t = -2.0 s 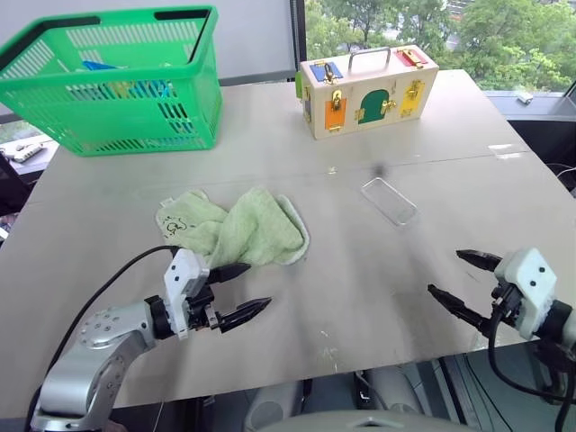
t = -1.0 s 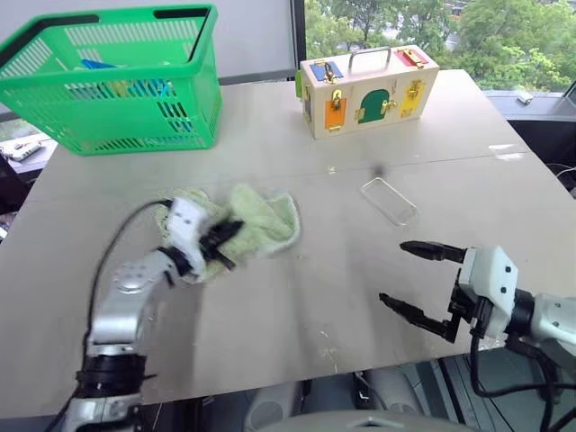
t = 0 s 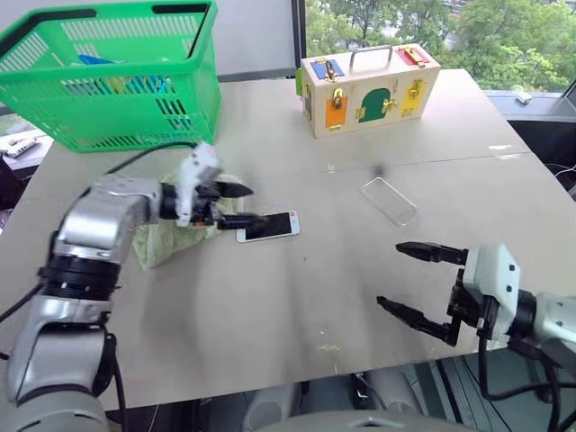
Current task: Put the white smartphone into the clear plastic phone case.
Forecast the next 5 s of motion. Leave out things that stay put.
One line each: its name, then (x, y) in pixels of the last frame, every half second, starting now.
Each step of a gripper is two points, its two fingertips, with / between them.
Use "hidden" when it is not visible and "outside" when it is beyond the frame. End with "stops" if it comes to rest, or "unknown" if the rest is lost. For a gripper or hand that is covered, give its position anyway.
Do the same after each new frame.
white smartphone: (268, 226) (269, 225) (273, 226) (284, 243) (284, 247) (284, 248) (288, 249) (292, 246) stops
left gripper: (254, 192)/(269, 220) (265, 209)/(270, 239) (265, 219)/(277, 236) (290, 243)/(292, 247) (269, 239)/(272, 243) (260, 242)/(262, 246) (271, 263)/(273, 266) (303, 269)/(303, 276) (304, 252)/(296, 268) (306, 235)/(289, 261) (303, 232)/(281, 263)
right gripper: (395, 247)/(376, 299) (409, 255)/(388, 307) (409, 253)/(386, 305) (408, 253)/(387, 305) (409, 253)/(385, 303) (406, 251)/(383, 301) (408, 251)/(383, 301) (409, 252)/(384, 301) (413, 254)/(386, 302) stops

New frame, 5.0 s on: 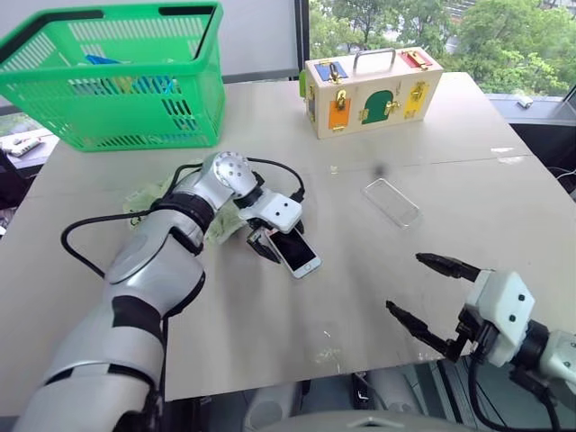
light green towel: (183, 211) (186, 210) (186, 210) (182, 211) (180, 211) (178, 212) (176, 213) (173, 214) stops
white smartphone: (293, 248) (295, 248) (301, 244) (314, 251) (325, 256) (327, 258) (325, 259) stops
clear plastic phone case: (392, 202) (395, 203) (395, 203) (392, 202) (391, 201) (364, 208) (321, 221) (278, 234) (278, 236) (278, 237) (268, 233)
left gripper: (303, 232)/(281, 263) (303, 230)/(284, 262) (301, 229)/(294, 257) (313, 236)/(312, 268) (327, 240)/(330, 275) (310, 221)/(320, 255) (282, 198)/(300, 226) (255, 175)/(280, 197) (260, 206)/(274, 237) (266, 228)/(271, 265) (269, 239)/(272, 248)
right gripper: (416, 256)/(386, 302) (426, 230)/(407, 276) (421, 225)/(412, 274) (417, 215)/(399, 256) (412, 203)/(389, 235) (381, 210)/(362, 232) (332, 228)/(322, 242) (284, 246)/(283, 251) (296, 232)/(295, 248) (306, 215)/(307, 245) (326, 228)/(320, 270)

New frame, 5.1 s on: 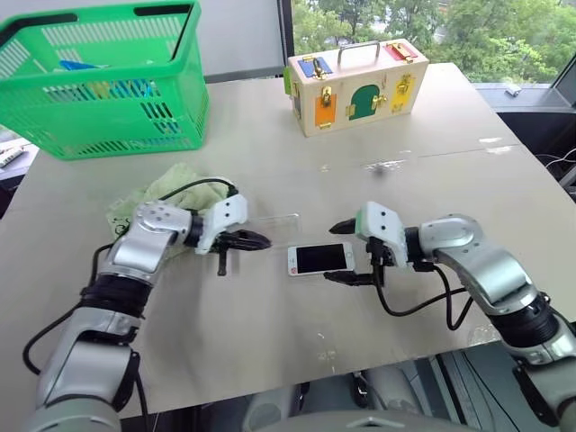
light green towel: (169, 215) (171, 214) (180, 211) (181, 210) (183, 210) (179, 211) (176, 212) stops
white smartphone: (321, 258) (322, 257) (346, 263) (392, 277) (402, 274) (376, 263) (349, 252) (339, 256) stops
clear plastic phone case: (266, 232) (273, 237) (277, 234) (281, 237) (314, 259) (322, 258) (329, 257) stops
left gripper: (270, 241)/(272, 245) (277, 229)/(282, 249) (259, 229)/(269, 261) (273, 241)/(281, 267) (306, 272)/(307, 276) (293, 262)/(299, 281) (280, 253)/(291, 285) (270, 260)/(283, 290) (271, 258)/(283, 288) stops
right gripper: (329, 230)/(323, 274) (324, 238)/(323, 274) (349, 247)/(347, 278) (395, 263)/(392, 295) (409, 261)/(401, 294) (379, 248)/(376, 281) (349, 236)/(351, 267) (340, 240)/(344, 272) (337, 240)/(338, 271) (335, 240)/(336, 272) (342, 236)/(343, 271)

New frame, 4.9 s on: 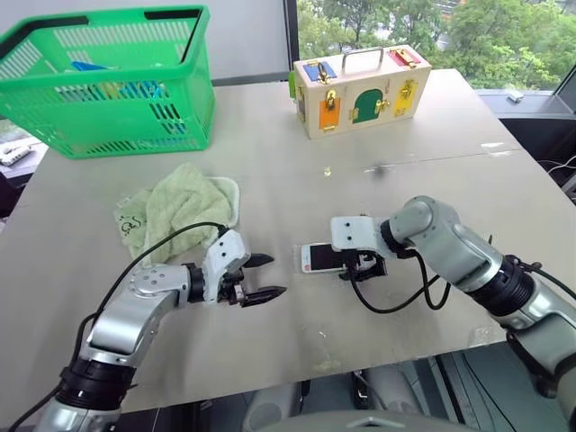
white smartphone: (335, 257) (335, 257) (334, 257) (330, 257) (324, 257) (323, 257) (323, 258) (324, 259) stops
left gripper: (275, 259)/(287, 289) (276, 263)/(278, 269) (285, 265)/(286, 268) (290, 265)/(291, 268) (286, 263)/(287, 266) (286, 259)/(287, 262) (310, 258)/(311, 261) (313, 259)/(314, 263) (314, 260)/(314, 264) (314, 263)/(315, 266) (314, 267)/(314, 270)
right gripper: (337, 237)/(339, 276) (358, 231)/(358, 252) (379, 248)/(378, 252) (363, 249)/(363, 253) (359, 248)/(359, 252) (360, 241)/(359, 245) (349, 240)/(348, 243) (347, 245)/(347, 248) (346, 257)/(346, 260) (344, 264)/(344, 268) (343, 263)/(343, 266)

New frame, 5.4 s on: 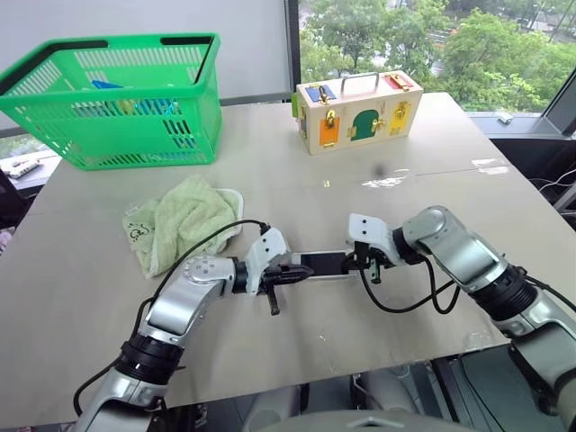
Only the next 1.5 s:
right gripper: (343, 262)/(343, 266) (351, 264)/(351, 268) (354, 268)/(354, 271) (350, 270)/(350, 274)

